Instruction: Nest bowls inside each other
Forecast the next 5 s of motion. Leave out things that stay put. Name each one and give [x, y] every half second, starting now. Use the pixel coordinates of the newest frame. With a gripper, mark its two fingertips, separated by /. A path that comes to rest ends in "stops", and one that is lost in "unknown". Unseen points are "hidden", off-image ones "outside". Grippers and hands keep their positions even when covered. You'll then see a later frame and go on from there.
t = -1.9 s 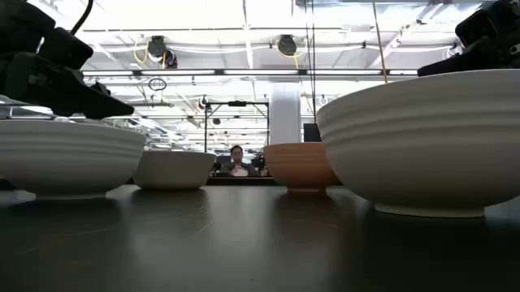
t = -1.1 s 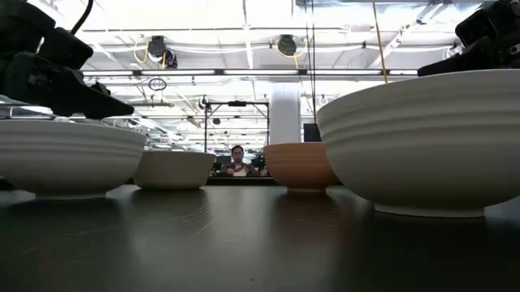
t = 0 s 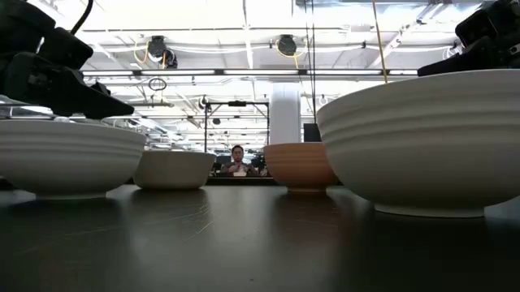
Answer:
left gripper: [132, 109]/[134, 111] [132, 109]/[134, 111] [132, 109]/[134, 111] [131, 88]/[136, 94] [130, 68]/[138, 77] [129, 49]/[140, 62] [128, 41]/[139, 53] [127, 33]/[138, 45] [127, 29]/[137, 41] [127, 28]/[137, 41] [123, 25]/[136, 39]
right gripper: [418, 73]/[419, 71] [418, 73]/[419, 71] [418, 73]/[419, 71] [417, 58]/[419, 54] [416, 42]/[419, 38] [416, 29]/[419, 24] [416, 23]/[421, 15] [415, 18]/[424, 7] [410, 21]/[427, 3] [401, 31]/[430, 0] [398, 33]/[427, 4]

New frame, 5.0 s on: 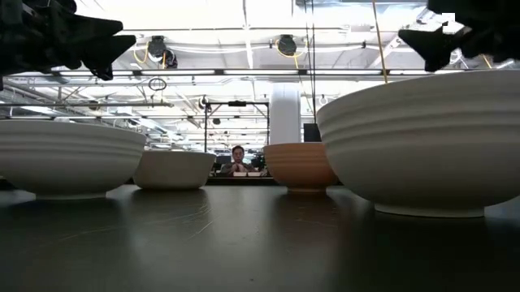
left gripper: [123, 25]/[136, 39] [123, 29]/[136, 42] [123, 30]/[136, 43] [123, 35]/[136, 48] [123, 40]/[137, 53] stops
right gripper: [398, 33]/[427, 4] [403, 59]/[414, 37] [403, 80]/[404, 65] [405, 108]/[408, 97] [408, 123]/[415, 114] [414, 133]/[425, 124] [418, 148]/[434, 141] [419, 156]/[435, 149] [420, 156]/[435, 149] [421, 155]/[434, 150] [423, 154]/[431, 152]

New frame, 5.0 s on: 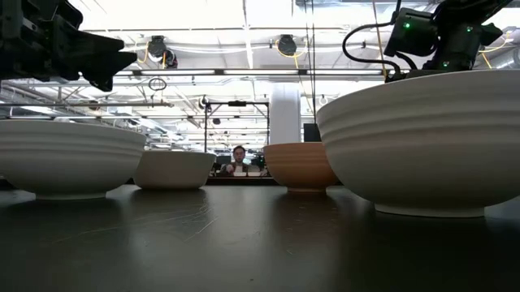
beige ribbed bowl: hidden hidden hidden [388, 122] [393, 79] [404, 54] [416, 58] [411, 60] [403, 63] [392, 40] [374, 31]
right gripper: [423, 154]/[431, 152] [426, 153]/[429, 152] [424, 153]/[427, 152] [407, 118]/[410, 117] [412, 77]/[415, 76] [421, 53]/[424, 52] [429, 57]/[433, 56] [420, 57]/[423, 57] [411, 59]/[414, 59] [400, 35]/[404, 36] [382, 28]/[385, 28]

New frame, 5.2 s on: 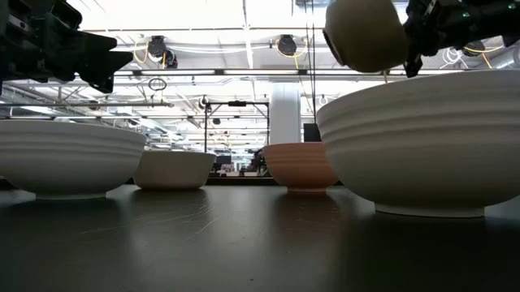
beige ribbed bowl: [366, 29] [345, 42] [334, 55] [324, 69] [317, 85] [313, 91] [307, 103] [301, 114] [300, 118] [307, 136] [306, 151]
left gripper: [117, 42]/[133, 56] [117, 42]/[133, 56] [117, 46]/[133, 59] [116, 49]/[133, 61] [116, 50]/[133, 62] [116, 50]/[133, 62] [116, 53]/[133, 65] stops
right gripper: [374, 27]/[377, 28] [354, 43]/[357, 44] [346, 57]/[349, 58] [337, 72]/[341, 72] [330, 84]/[334, 85] [326, 87]/[329, 88] [321, 97]/[324, 98] [316, 107]/[319, 108] [314, 111]/[318, 111] [318, 128]/[322, 129] [317, 142]/[320, 143]

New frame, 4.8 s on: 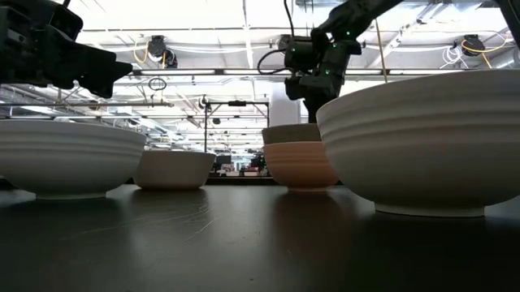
right gripper: [316, 140]/[319, 140] [318, 145]/[321, 146] [317, 146]/[321, 146] [317, 146]/[320, 147] [317, 146]/[321, 146] [316, 146]/[323, 146] [313, 142]/[324, 142] [309, 115]/[327, 117] [329, 55]/[354, 60] [359, 32]/[389, 40] [397, 59]/[423, 65]

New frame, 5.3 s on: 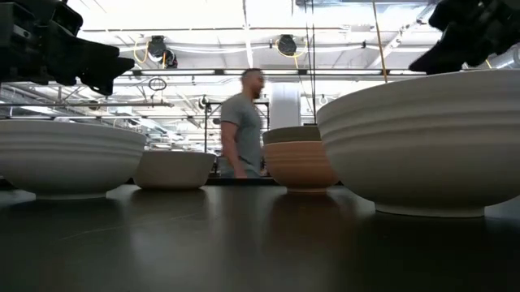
left gripper: [119, 51]/[134, 62] [121, 47]/[136, 59] [145, 48]/[145, 58] [172, 89]/[167, 96] [182, 109]/[175, 116] [184, 120]/[177, 130] [188, 131]/[181, 142] [166, 127]/[163, 132] [134, 118]/[135, 115] [128, 124]/[130, 121] [115, 142]/[118, 139]
right gripper: [409, 67]/[430, 71] [399, 80]/[413, 84] [397, 84]/[408, 87] [398, 82]/[409, 85] [402, 84]/[413, 87] [407, 88]/[418, 91] [411, 91]/[422, 94] stops

